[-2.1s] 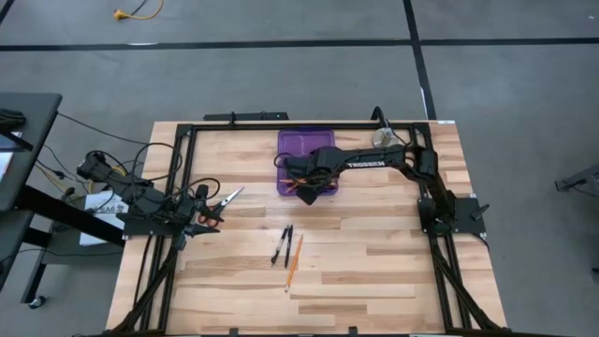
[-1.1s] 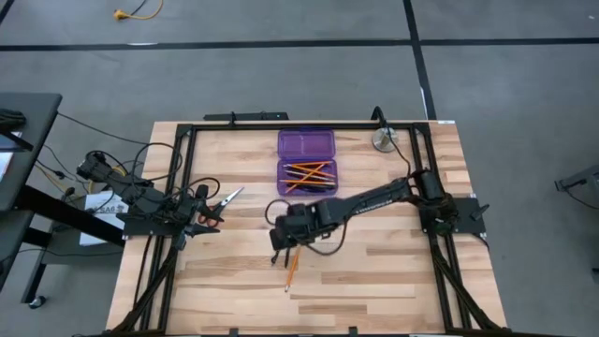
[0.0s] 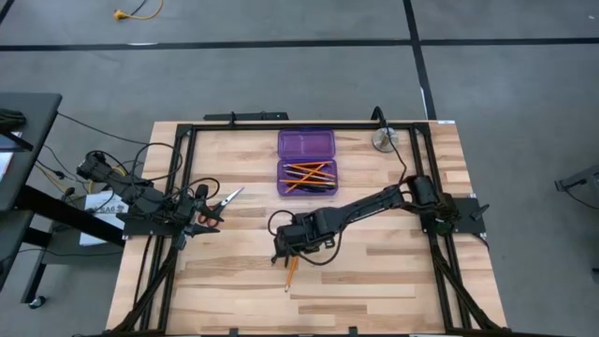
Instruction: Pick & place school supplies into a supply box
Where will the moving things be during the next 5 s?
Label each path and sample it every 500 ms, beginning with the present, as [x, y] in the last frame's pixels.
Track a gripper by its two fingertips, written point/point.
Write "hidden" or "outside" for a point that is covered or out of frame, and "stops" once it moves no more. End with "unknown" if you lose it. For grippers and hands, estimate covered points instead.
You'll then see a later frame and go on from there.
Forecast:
orange pencil: [294, 263] [294, 263] [294, 263] [294, 263] [294, 263] [294, 263] [294, 261] [299, 260] [319, 255] [339, 249] [343, 245]
robot's right gripper: [295, 251]/[301, 250] [295, 246]/[301, 245] [298, 244]/[304, 243] [298, 243]/[304, 242] [298, 241]/[304, 241] [297, 241]/[303, 240] [295, 253]/[301, 253] [299, 249]/[301, 249] [307, 248]/[307, 248] [335, 237]/[335, 236] [325, 234]/[325, 234]

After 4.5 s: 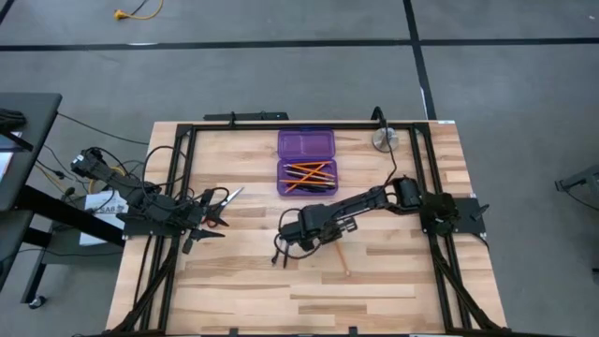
robot's right gripper: [335, 237]/[335, 236] [325, 234]/[325, 234] [332, 235]/[333, 234] [341, 238]/[348, 232] [347, 249]/[352, 244] [340, 239]/[346, 236] [338, 248]/[346, 245] [339, 246]/[348, 242] [341, 245]/[349, 241] [343, 247]/[351, 243] [345, 246]/[345, 245]

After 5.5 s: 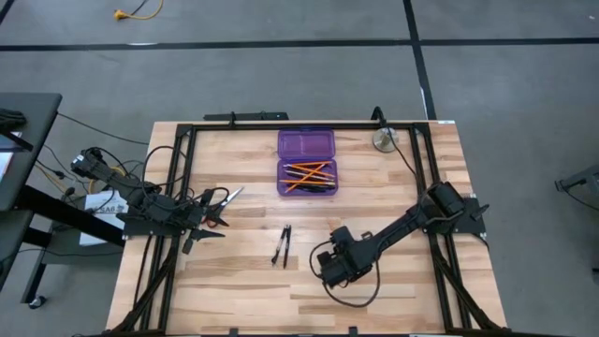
robot's right gripper: [341, 241]/[341, 241] [335, 241]/[335, 240] [330, 241]/[330, 241] [325, 243]/[332, 239] [323, 236]/[334, 232] [329, 236]/[336, 233] [335, 234]/[336, 234] [331, 238]/[331, 238] [326, 239]/[326, 239] [336, 243]/[342, 240] [336, 245]/[348, 239]

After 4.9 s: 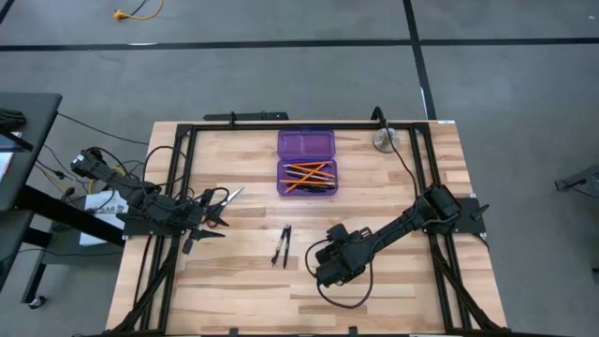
robot's right gripper: [336, 244]/[348, 237] [338, 244]/[349, 240] [342, 244]/[343, 243] [342, 242]/[342, 242] [340, 237]/[340, 237] [337, 233]/[337, 233] [338, 239]/[346, 236] [331, 238]/[338, 236] [327, 227]/[336, 224] [329, 227]/[338, 223] [332, 223]/[333, 222]

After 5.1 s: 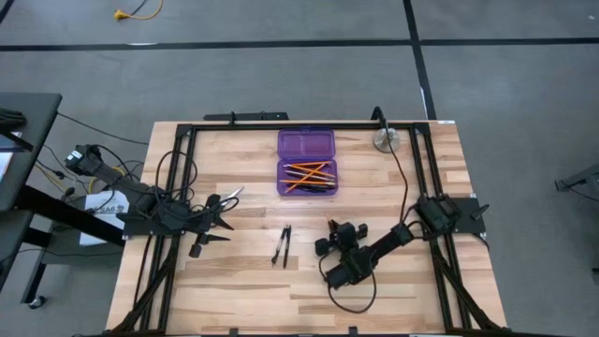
orange pencil: [340, 240] [339, 243] [338, 245] [335, 245] [333, 245] hidden hidden hidden [308, 176] hidden hidden
robot's right gripper: [332, 223]/[333, 223] [332, 230]/[332, 229] [331, 229]/[331, 229] [330, 228]/[330, 228] [323, 224]/[323, 224] [310, 215]/[310, 215] [302, 186]/[302, 186] [289, 165]/[289, 165] [293, 165]/[293, 164] [293, 161]/[293, 161] [293, 173]/[293, 172]

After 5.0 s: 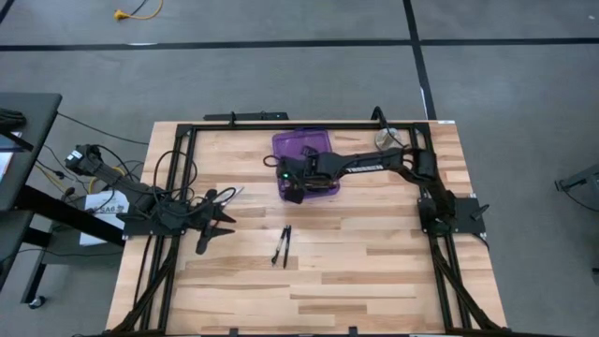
robot's left gripper: [236, 223]/[235, 232] [237, 222]/[236, 231] [237, 225]/[236, 234] [233, 242]/[229, 250] [242, 231]/[240, 240] [259, 216]/[260, 224] [283, 237]/[286, 245] [279, 232]/[284, 239] [290, 245]/[295, 251] [278, 240]/[284, 246] [277, 241]/[284, 246]
robot's right gripper: [293, 173]/[293, 172] [293, 172]/[294, 171] [291, 176]/[293, 171] [271, 218]/[273, 213] [285, 224]/[288, 217] [306, 232]/[309, 226] [350, 284]/[351, 277] [382, 288]/[383, 281] [371, 293]/[373, 286] [369, 299]/[371, 292] [369, 298]/[370, 291]

